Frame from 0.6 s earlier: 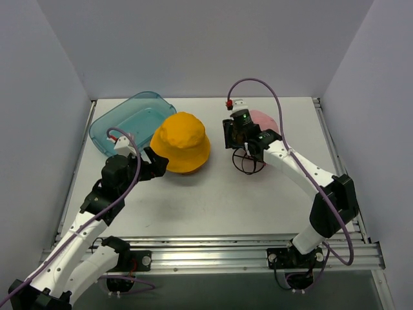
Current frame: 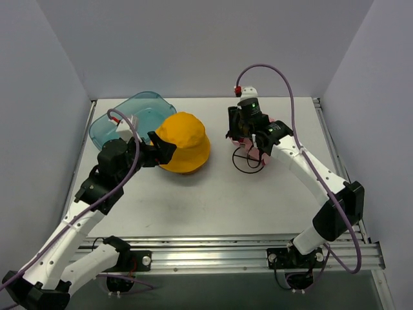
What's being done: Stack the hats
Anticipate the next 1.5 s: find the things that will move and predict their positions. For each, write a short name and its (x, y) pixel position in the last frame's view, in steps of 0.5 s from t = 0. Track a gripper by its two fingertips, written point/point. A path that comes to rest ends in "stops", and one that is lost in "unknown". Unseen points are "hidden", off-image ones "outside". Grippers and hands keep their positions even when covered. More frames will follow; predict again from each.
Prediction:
robot's left gripper: (156, 147)/(175, 145) (181, 151)/(201, 159) (168, 164)/(186, 177) (169, 164)/(187, 177)
robot's right gripper: (232, 127)/(240, 126) (239, 125)/(263, 123) (251, 142)/(273, 140) (255, 141)/(277, 139)

